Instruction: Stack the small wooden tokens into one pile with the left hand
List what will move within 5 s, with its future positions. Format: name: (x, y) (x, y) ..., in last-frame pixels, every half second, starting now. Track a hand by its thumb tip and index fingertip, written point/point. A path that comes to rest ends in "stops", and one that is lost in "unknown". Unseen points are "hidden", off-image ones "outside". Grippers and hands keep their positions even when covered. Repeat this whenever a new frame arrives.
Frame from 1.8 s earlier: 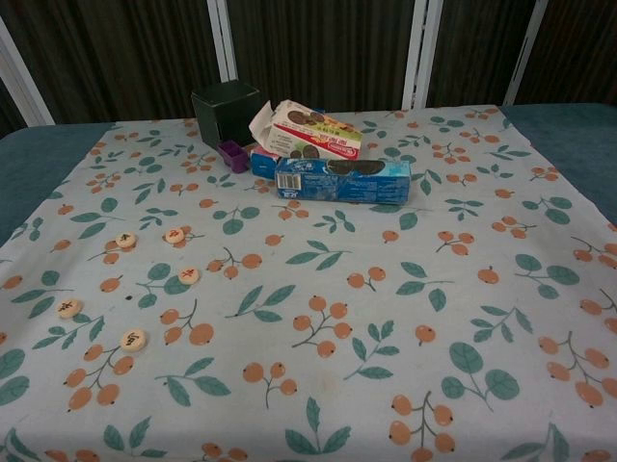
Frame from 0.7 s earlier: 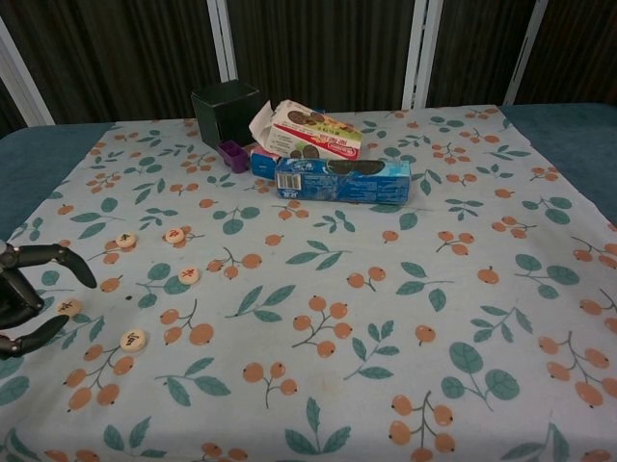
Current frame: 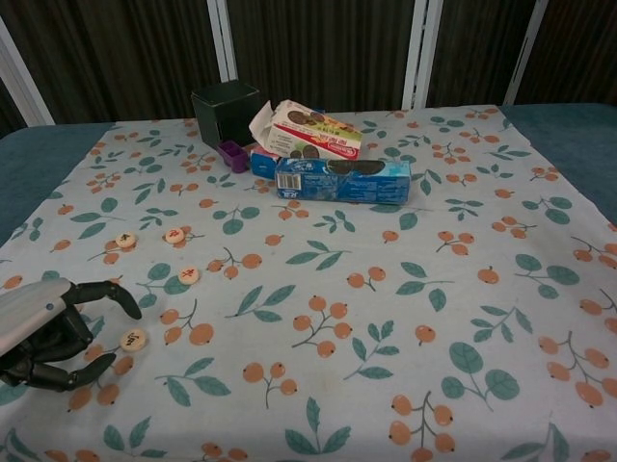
round wooden token with black character: (133, 340) (132, 342) (132, 344) (132, 346) (126, 334) (71, 291) (61, 293) (63, 300) stops
black and silver robot hand: (114, 356)/(139, 317) (118, 358)/(138, 325) (122, 359)/(138, 331) (125, 360)/(140, 334) (119, 348)/(133, 321) (65, 304)/(75, 280) (54, 305)/(66, 281) (57, 311)/(68, 289) (57, 310)/(75, 279) (99, 285)/(116, 249) (174, 275)/(186, 243)

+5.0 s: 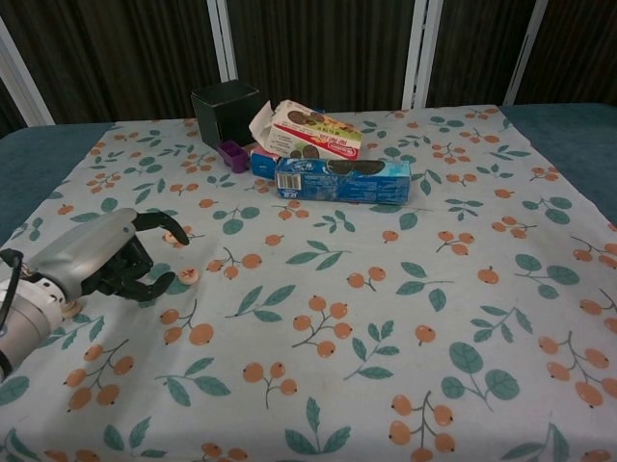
round wooden token with red character: (188, 275) (188, 275) (187, 277) (187, 277) (146, 239) (81, 265) (64, 279) (58, 288) (60, 293) stops
black and silver robot hand: (174, 275)/(186, 243) (182, 282)/(194, 255) (185, 286)/(194, 264) (188, 288)/(196, 270) (145, 251)/(154, 230) (79, 276)/(91, 256) (62, 291)/(76, 270) (56, 300)/(69, 279) (56, 305)/(70, 284) (55, 294)/(69, 272) (63, 226)/(75, 204)

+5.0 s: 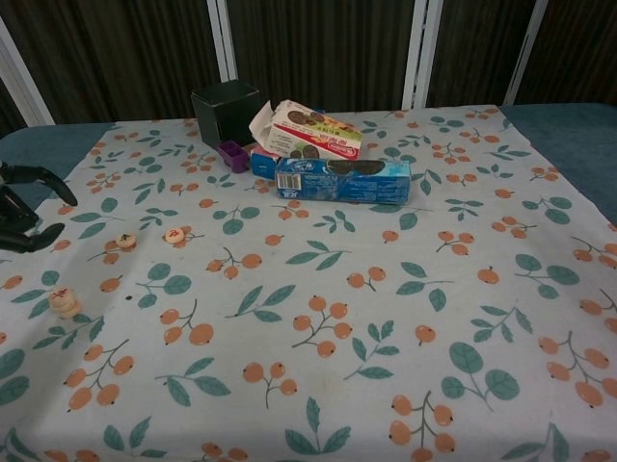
round wooden token with black character: (125, 240) (125, 240) (125, 240) (125, 240) (126, 239) (116, 227) (85, 229) (55, 268) (47, 284) (57, 287) (60, 288)
black and silver robot hand: (63, 226)/(75, 204) (107, 221)/(116, 204) (123, 245)/(133, 222) (126, 248)/(132, 230) (128, 248)/(133, 233) (116, 236)/(124, 220) (84, 240)/(96, 222) (53, 279)/(68, 259) (45, 296)/(61, 276) (54, 298)/(70, 278) (55, 299)/(72, 278)

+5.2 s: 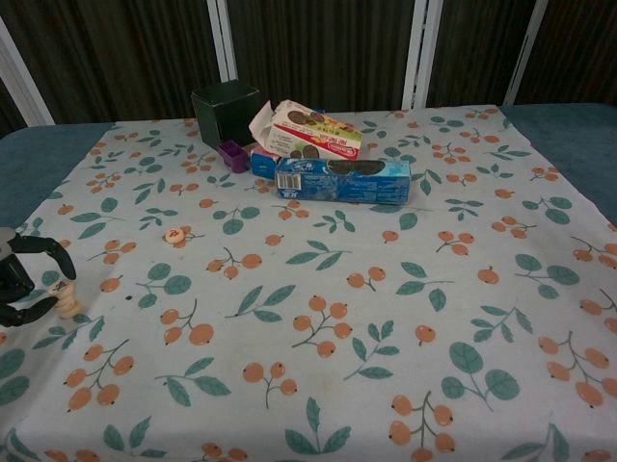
round wooden token with red character: (174, 236) (174, 236) (174, 236) (174, 236) (174, 236) (173, 238) (171, 238) (159, 227) (129, 224) (88, 251) (62, 269)
black and silver robot hand: (56, 299)/(73, 278) (56, 281)/(75, 255) (145, 209)/(155, 189) (174, 235)/(181, 214) (174, 246)/(182, 226) (174, 247)/(181, 231) (172, 246)/(179, 231) (160, 236)/(168, 220) (130, 234)/(140, 217) (87, 262)/(100, 243) (62, 280)/(77, 261)

